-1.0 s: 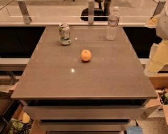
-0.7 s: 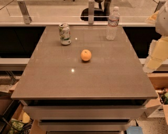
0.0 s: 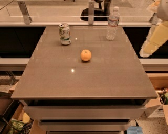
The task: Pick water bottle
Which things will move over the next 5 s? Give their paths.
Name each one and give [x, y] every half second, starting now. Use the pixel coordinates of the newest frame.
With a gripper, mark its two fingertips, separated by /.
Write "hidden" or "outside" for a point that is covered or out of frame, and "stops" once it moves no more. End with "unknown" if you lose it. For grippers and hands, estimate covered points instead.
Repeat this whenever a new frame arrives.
robot gripper: [142, 54]/[148, 9] [139, 44]/[149, 3] [138, 36]/[152, 0] [135, 35]/[151, 1] [129, 35]/[149, 3] [123, 35]/[144, 9] [117, 35]/[138, 14] [113, 37]/[134, 18] [109, 37]/[131, 20] [107, 34]/[128, 18] [105, 32]/[124, 18]

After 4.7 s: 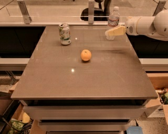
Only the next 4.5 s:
clear plastic water bottle: [113, 24] [113, 24] [113, 24] [113, 24] [113, 24] [111, 25] [109, 25] [107, 24] [107, 21] [107, 16]
robot gripper: [106, 33]/[127, 18] [104, 32]/[123, 17] [102, 31]/[120, 18] [101, 31]/[118, 18] [101, 30]/[116, 19] [102, 29]/[113, 20] [103, 28]/[110, 21] [103, 26]/[108, 21] [103, 24]/[108, 19] [103, 19]/[108, 13]

